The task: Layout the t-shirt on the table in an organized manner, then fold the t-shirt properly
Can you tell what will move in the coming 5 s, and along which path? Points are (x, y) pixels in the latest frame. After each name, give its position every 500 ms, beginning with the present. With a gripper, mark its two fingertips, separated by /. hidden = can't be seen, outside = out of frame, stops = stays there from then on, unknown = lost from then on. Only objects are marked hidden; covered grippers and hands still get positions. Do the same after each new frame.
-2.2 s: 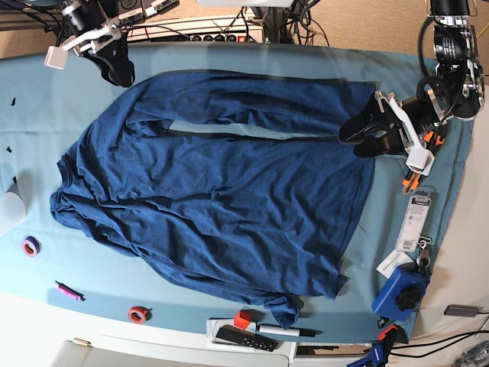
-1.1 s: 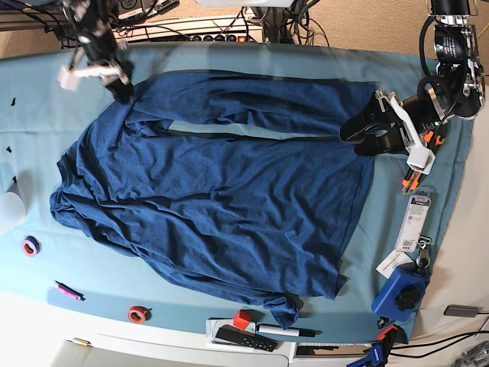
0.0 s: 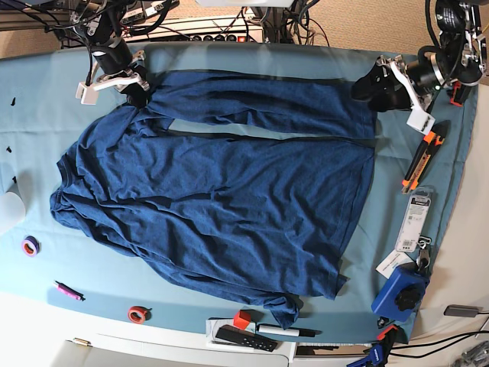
blue long-sleeved t-shirt: (220, 186) (220, 186) (220, 186) (220, 186) (219, 191) (220, 205) (220, 208) stops
robot's left gripper: (374, 112)/(357, 102) (386, 115)/(367, 108) (352, 102)/(345, 99) (338, 99)/(337, 98) (334, 120)/(333, 119) (348, 196)/(346, 195) (357, 190)/(356, 189) (361, 220)/(360, 219) (360, 193)/(359, 192) (361, 204)/(360, 203) (360, 212)/(359, 212)
robot's right gripper: (151, 101)/(150, 101) (151, 102)/(151, 101) (151, 102)/(151, 101) (156, 101)/(155, 101) (117, 107)/(116, 107) (127, 160)/(126, 160) (117, 166)/(116, 166) (116, 178)/(115, 178) (120, 164)/(119, 164) (118, 165)/(117, 165) (131, 167)/(130, 167)

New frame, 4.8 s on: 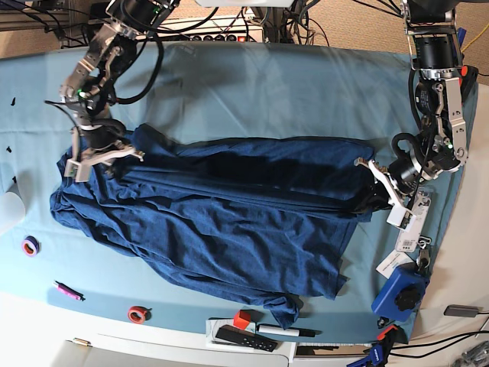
robot's left gripper: (360, 216)/(359, 215) (358, 189)/(357, 188) (351, 180)/(350, 179) (366, 186)/(353, 182) (397, 202)/(383, 198) (431, 214)/(417, 212) (431, 215)/(418, 212) (430, 216)/(417, 212) (407, 175)/(393, 174) (385, 168)/(372, 169) (386, 166)/(372, 167)
robot's right gripper: (122, 172)/(122, 172) (134, 162)/(133, 162) (136, 153)/(135, 152) (149, 156)/(135, 152) (149, 150)/(130, 146) (132, 147)/(119, 142) (93, 131)/(86, 117) (123, 147)/(114, 133) (127, 139)/(127, 139) stops

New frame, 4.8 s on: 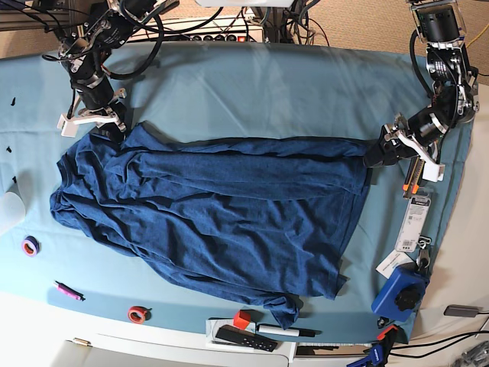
blue long-sleeved t-shirt: (220, 209) (220, 209) (220, 209) (220, 208) (221, 208) (221, 206) (220, 202) (219, 194) (219, 188) (222, 184) (224, 185)
orange and black utility knife: (419, 161) (418, 160) (418, 160) (415, 163) (411, 166) stops
robot's left gripper: (385, 167)/(372, 169) (387, 164)/(373, 166) (384, 163)/(371, 164) (366, 165)/(354, 165) (362, 161)/(361, 161) (369, 160)/(368, 160) (372, 150)/(371, 149) (382, 149)/(380, 148) (377, 126)/(376, 126) (404, 136)/(403, 135) (403, 134)/(401, 134)
robot's right gripper: (129, 138)/(128, 137) (129, 138)/(128, 137) (129, 138)/(128, 137) (128, 137)/(128, 136) (131, 137)/(130, 137) (134, 130)/(134, 130) (108, 115)/(108, 115) (87, 103)/(87, 103) (92, 84)/(91, 84) (79, 87)/(78, 87) (79, 97)/(78, 97)

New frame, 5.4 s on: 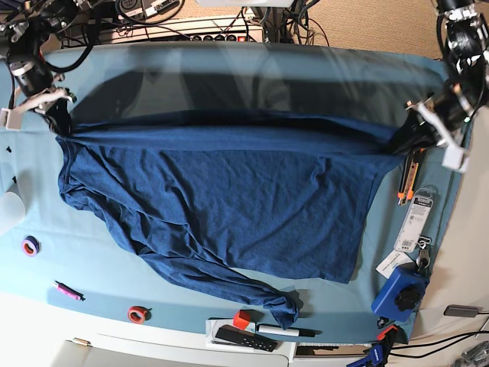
blue long-sleeved t-shirt: (224, 196) (221, 205) (220, 208) (221, 206) (222, 202) stops
robot's left gripper: (396, 158)/(394, 157) (373, 193)/(371, 193) (380, 189)/(378, 189) (389, 193)/(372, 187) (449, 223)/(432, 220) (446, 223)/(429, 219) (446, 221)/(428, 217) (445, 221)/(428, 217) (441, 208)/(424, 204) (419, 180)/(401, 183) (391, 158)/(375, 162)
robot's right gripper: (71, 129)/(71, 129) (79, 144)/(78, 144) (75, 140)/(74, 140) (82, 143)/(66, 138) (23, 122)/(11, 110) (70, 117)/(63, 104) (87, 125)/(81, 114) (95, 133)/(85, 123) (98, 137)/(87, 127) (92, 128)/(91, 127) (92, 127)/(91, 127)

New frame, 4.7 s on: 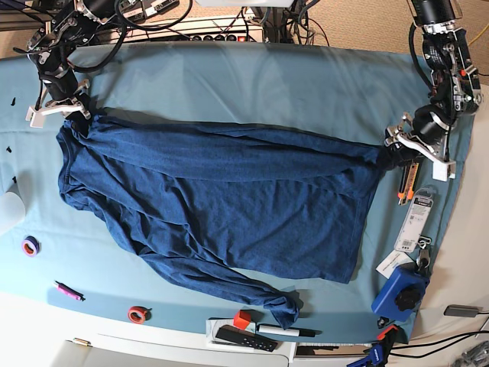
blue long-sleeved t-shirt: (222, 202) (222, 202) (221, 202) (220, 202) (222, 199) (224, 189) (225, 180) (225, 171) (224, 164) (223, 159) (223, 159)
robot's left gripper: (403, 169)/(386, 173) (390, 159)/(375, 164) (387, 174)/(372, 181) (361, 175)/(359, 176) (367, 162)/(365, 162) (369, 156)/(366, 155) (384, 134)/(383, 134) (381, 106)/(379, 106) (381, 95)/(379, 95) (381, 95)/(379, 95) (383, 94)/(375, 93)
robot's right gripper: (92, 128)/(91, 127) (92, 127)/(91, 127) (92, 127)/(91, 127) (92, 127)/(92, 127) (97, 122)/(96, 122) (78, 113)/(77, 113) (71, 102)/(70, 101) (78, 82)/(77, 81) (82, 72)/(81, 72) (82, 72)/(81, 72) (86, 75)/(76, 70)

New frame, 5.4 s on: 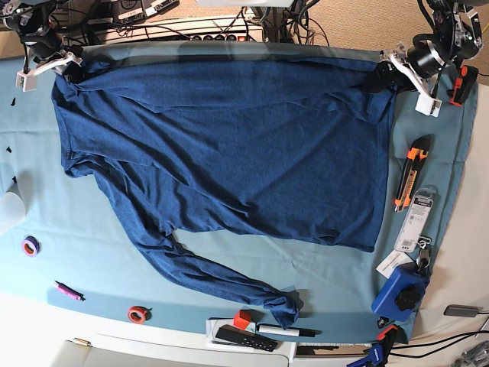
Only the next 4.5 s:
robot's left gripper: (388, 96)/(374, 94) (395, 102)/(380, 100) (397, 104)/(382, 102) (398, 107)/(383, 105) (409, 113)/(394, 112) (431, 137)/(416, 136) (450, 185)/(434, 184) (455, 186)/(438, 186) stops
robot's right gripper: (85, 76)/(74, 71) (74, 75)/(63, 71) (75, 76)/(60, 70) (59, 74)/(43, 68) (50, 91)/(34, 85) (41, 131)/(25, 124) (35, 164)/(18, 157) (120, 201)/(95, 203) (127, 211)/(114, 210) (102, 240)/(102, 240)

